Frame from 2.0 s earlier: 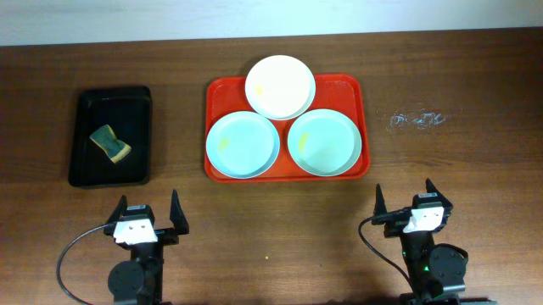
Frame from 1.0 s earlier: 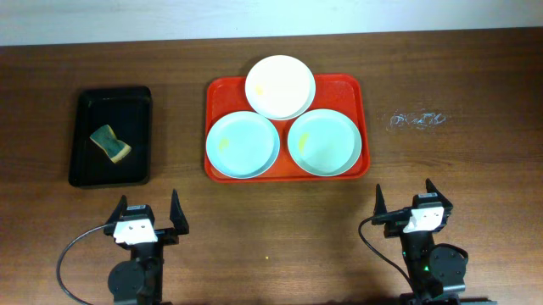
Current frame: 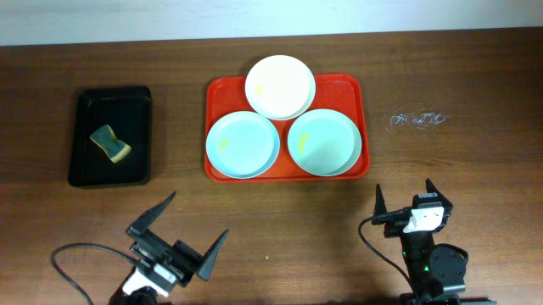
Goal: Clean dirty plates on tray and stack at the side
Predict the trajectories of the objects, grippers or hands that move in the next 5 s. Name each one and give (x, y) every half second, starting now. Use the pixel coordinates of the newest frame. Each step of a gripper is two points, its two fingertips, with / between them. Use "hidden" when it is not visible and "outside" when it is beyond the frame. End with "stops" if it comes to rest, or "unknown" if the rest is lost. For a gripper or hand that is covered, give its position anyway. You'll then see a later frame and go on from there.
green and yellow sponge: (110, 144) (110, 144) (110, 144) (110, 144) (110, 144) (103, 134) (123, 121) (182, 111) (251, 141) (248, 141) (246, 140)
robot's left gripper: (175, 191)/(223, 226) (154, 104)/(200, 124) (77, 109)/(121, 88) (93, 148)/(123, 128) (107, 149)/(120, 141) (106, 132)/(106, 132) (104, 124)/(104, 124) (209, 108)/(209, 108) (252, 137)/(252, 137) (234, 140)/(263, 137) (210, 123)/(251, 118)

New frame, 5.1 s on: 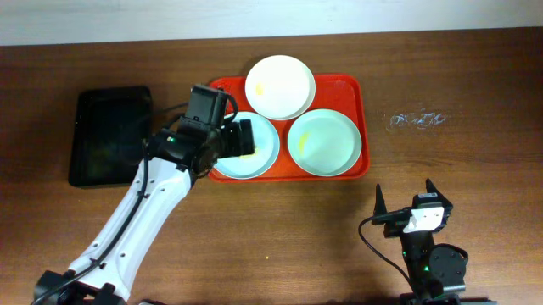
robot's left gripper: (206, 138)/(248, 133) (203, 150)/(245, 146) (203, 150)/(245, 146) (203, 151)/(245, 146) (202, 151)/(245, 146) (202, 151)/(245, 146) (202, 151)/(245, 146) (205, 151)/(242, 147) (171, 144)/(196, 135) (188, 136)/(207, 127) (212, 128)/(231, 122)
robot's right gripper: (379, 184)/(425, 179) (379, 184)/(426, 179) (358, 191)/(398, 173) (372, 128)/(416, 120) (306, 109)/(320, 110) (275, 125)/(287, 124) (269, 131)/(281, 128) (276, 138)/(277, 138) stops

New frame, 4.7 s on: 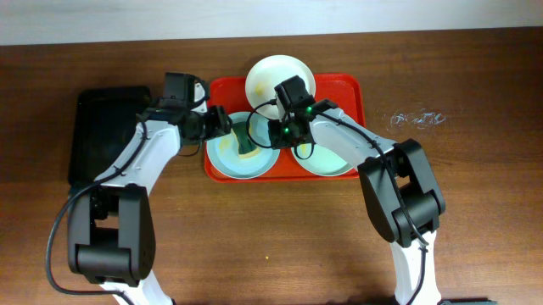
green and yellow sponge: (245, 140) (245, 140) (246, 141) (246, 143) (227, 141) (228, 140) (239, 143) (229, 139) (209, 133) (191, 136) (174, 140)
light blue plate: (243, 145) (243, 145) (243, 145) (243, 145) (243, 145) (243, 145) (243, 145) (243, 144) (267, 137) (326, 121) (384, 104)
robot's left gripper: (210, 128)/(229, 122) (212, 129)/(232, 124) (231, 133)/(248, 129) (242, 137)/(251, 135) (218, 140)/(218, 140) (234, 135)/(234, 135) (223, 133)/(223, 133) (217, 146)/(217, 146) (176, 125)/(176, 125) (158, 132)/(158, 132) (158, 134)/(158, 134)
robot's right gripper: (277, 139)/(277, 139) (278, 139)/(278, 139) (277, 139)/(278, 139) (277, 139)/(278, 139) (277, 139)/(278, 139) (278, 139)/(278, 139) (278, 139)/(278, 139) (278, 139)/(278, 139) (275, 117)/(275, 117) (270, 77)/(270, 77) (366, 80)/(366, 80)

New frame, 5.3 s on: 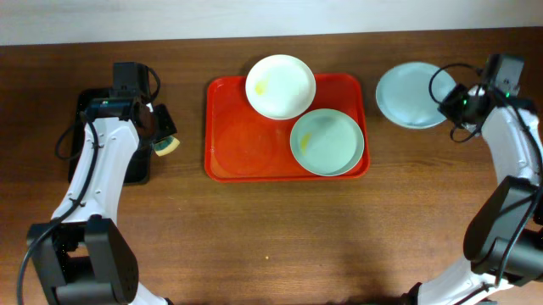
green and yellow sponge: (165, 141) (165, 141) (165, 141) (165, 140) (150, 142) (138, 136) (183, 113) (215, 131) (224, 134) (203, 134) (173, 133)
light blue plate: (416, 95) (413, 119) stops
white plate: (280, 87) (280, 87) (280, 87) (267, 95) (248, 140) (246, 139) (247, 131) (246, 133) (245, 133) (264, 122) (290, 106)
robot's left gripper: (158, 134)/(158, 134) (158, 133)/(158, 133) (158, 132)/(158, 132) (158, 131)/(158, 131) (128, 118)/(128, 118) (112, 142)/(112, 142) (213, 103)/(213, 103) (229, 129)/(229, 129) (230, 132)/(230, 132) (168, 121)/(168, 121) (163, 124)/(163, 124)
robot's right gripper: (451, 109)/(451, 109) (398, 63)/(433, 76) (299, 76)/(329, 71) (300, 85)/(303, 85) (282, 132)/(283, 132) (278, 131)/(278, 131) (280, 121)/(280, 121) (279, 123)/(279, 123) (279, 124)/(279, 124) (298, 73)/(298, 73) (315, 78)/(316, 78)

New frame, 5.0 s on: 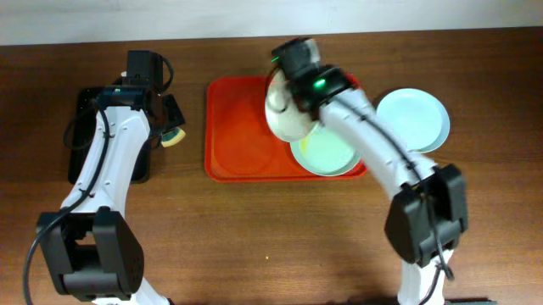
green and yellow sponge: (171, 133) (183, 131) (187, 130) (192, 130) (196, 130) (230, 134) (263, 139) (265, 146) (260, 143) (236, 134) (204, 135)
white plate: (292, 105) (352, 105) (412, 119) stops
light green plate: (327, 142) (327, 142) (327, 142) (322, 142) (317, 142) (298, 143) (279, 144) (274, 144) (272, 144) (272, 144) (283, 136)
robot's left gripper: (164, 124)/(164, 124) (182, 119)/(182, 119) (183, 119)/(183, 119) (190, 119)/(190, 119) (191, 119)/(191, 119) (216, 122)/(216, 122) (257, 127)/(257, 127) (240, 132)/(240, 132) (241, 142)/(241, 142) (254, 141)/(254, 141) (181, 126)/(181, 126)
robot's right gripper: (320, 82)/(321, 82) (433, 101)/(433, 101) (444, 130)/(457, 138) (347, 131)/(365, 129) (345, 139)/(354, 138) (326, 142)/(326, 142) (310, 147)/(310, 147) (308, 148)/(308, 148) (307, 148)/(307, 148) (305, 148)/(306, 148) (319, 134)/(319, 134)

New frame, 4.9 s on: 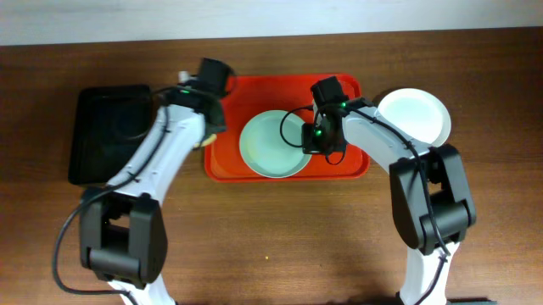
green and yellow sponge: (206, 134) (193, 138) (191, 139) (170, 137) (128, 133) stops
light green plate: (276, 144) (311, 103) (393, 109) (413, 119) stops
robot's left gripper: (201, 125)/(201, 125) (184, 130)/(184, 130) (184, 130)/(184, 130) (169, 118)/(169, 118) (110, 143)/(141, 121) (126, 172)/(169, 153) (124, 177)/(168, 158) (125, 177)/(168, 159) (125, 177)/(168, 159) (120, 185)/(165, 168) (131, 187)/(184, 193)
robot's right gripper: (311, 148)/(311, 148) (319, 75)/(319, 74) (444, 115)/(444, 115) (433, 111)/(465, 135) (320, 125)/(365, 124) (401, 202)/(454, 207) (434, 211)/(488, 224) (395, 175)/(433, 181) (389, 178)/(427, 185) stops

